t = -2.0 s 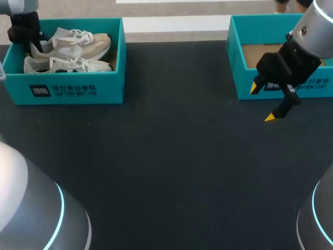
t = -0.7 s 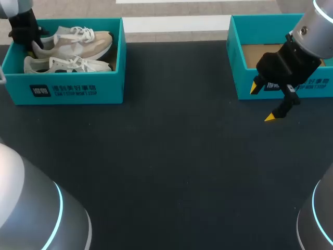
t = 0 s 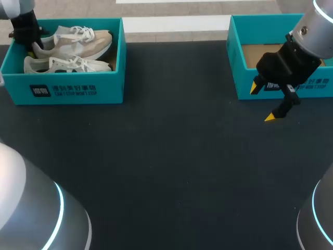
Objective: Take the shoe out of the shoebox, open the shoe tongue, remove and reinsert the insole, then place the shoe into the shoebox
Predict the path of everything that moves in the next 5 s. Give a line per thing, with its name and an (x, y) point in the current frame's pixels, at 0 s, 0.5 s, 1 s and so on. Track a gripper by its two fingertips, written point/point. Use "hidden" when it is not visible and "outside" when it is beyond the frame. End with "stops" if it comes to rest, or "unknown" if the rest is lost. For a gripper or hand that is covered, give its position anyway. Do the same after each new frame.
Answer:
white sneaker with black logo: (67, 71) (67, 71) (67, 71) (67, 71) (67, 71) (67, 71) (67, 71) (67, 71) (67, 70) (68, 70) (61, 57)
robot's left gripper: (40, 58)/(36, 59) (48, 55)/(29, 57) (48, 43)/(25, 46) (43, 35)/(20, 37) (43, 36)/(19, 39) (44, 45)/(19, 48) (40, 55)/(18, 58) (40, 64)/(19, 67) (40, 72)/(22, 74) (32, 77)/(27, 77) (27, 69)/(24, 68)

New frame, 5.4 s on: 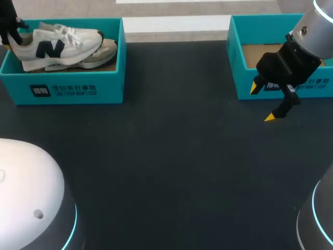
white sneaker with black logo: (55, 46) (50, 29) (52, 31) (57, 43) (68, 58) (96, 81) (126, 98) (148, 111) (157, 119) (168, 134) (181, 150)
black insole: hidden hidden hidden hidden hidden hidden hidden (149, 115) (157, 122) (169, 137) (181, 152)
robot's left gripper: (18, 54)/(14, 54) (9, 35)/(5, 35) (7, 33)/(2, 33) (9, 44)/(5, 43) (19, 64)/(14, 64) (48, 86)/(43, 85) (75, 103)/(70, 103) (102, 118)/(97, 117) (104, 118)/(99, 117) (119, 138)/(114, 137) (134, 153)/(130, 152)

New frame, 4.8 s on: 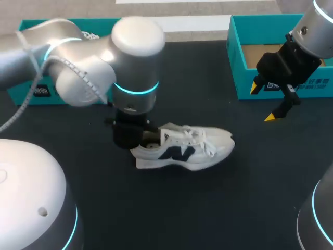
white sneaker with black logo: (181, 148) (180, 153) stops
black insole: (182, 150) (180, 155) stops
robot's left gripper: (131, 147)/(126, 146) (133, 157)/(128, 157) (137, 157)/(127, 156) (148, 146)/(119, 144) (125, 138)/(96, 145) (119, 134)/(93, 150) (106, 127)/(87, 150) (99, 126)/(86, 153) (101, 132)/(96, 157) (107, 141)/(105, 166) (107, 143)/(106, 167)

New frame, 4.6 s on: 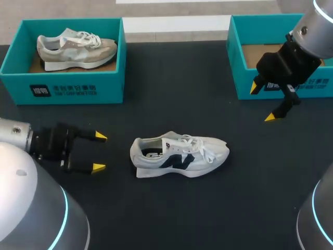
robot's left gripper: (106, 143)/(105, 167) (107, 143)/(106, 167) (124, 151)/(124, 175) (137, 149)/(138, 172) (146, 151)/(148, 174) stops
robot's right gripper: (267, 122)/(254, 98) (267, 122)/(254, 98) (267, 122)/(254, 98) (267, 122)/(254, 98) (267, 122)/(254, 98) (267, 122)/(254, 98) (264, 119)/(253, 95) (240, 111)/(244, 87) (234, 111)/(247, 89) (202, 121)/(225, 108) (184, 117)/(213, 114)

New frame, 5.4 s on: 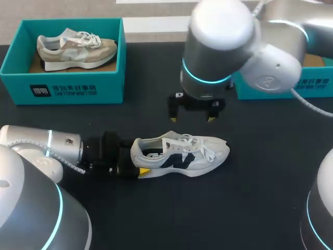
robot's right gripper: (176, 121)/(205, 121) (161, 133)/(190, 132) (157, 144)/(186, 140) (163, 154)/(190, 149) (172, 154)/(198, 146) (189, 146)/(203, 140) (199, 141)/(199, 141) (210, 136)/(210, 136) (211, 139)/(212, 139) (219, 144)/(230, 137) (208, 131)/(232, 118)

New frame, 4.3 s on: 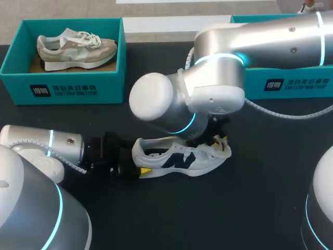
robot's right gripper: (218, 144)/(223, 141) (216, 140)/(238, 128) (186, 117)/(210, 100) (166, 117)/(172, 108) (167, 115)/(167, 115) (174, 131)/(174, 131) (164, 147)/(164, 147) (168, 154)/(168, 154) (168, 157)/(169, 149) (168, 158)/(168, 158) (173, 156)/(173, 155)

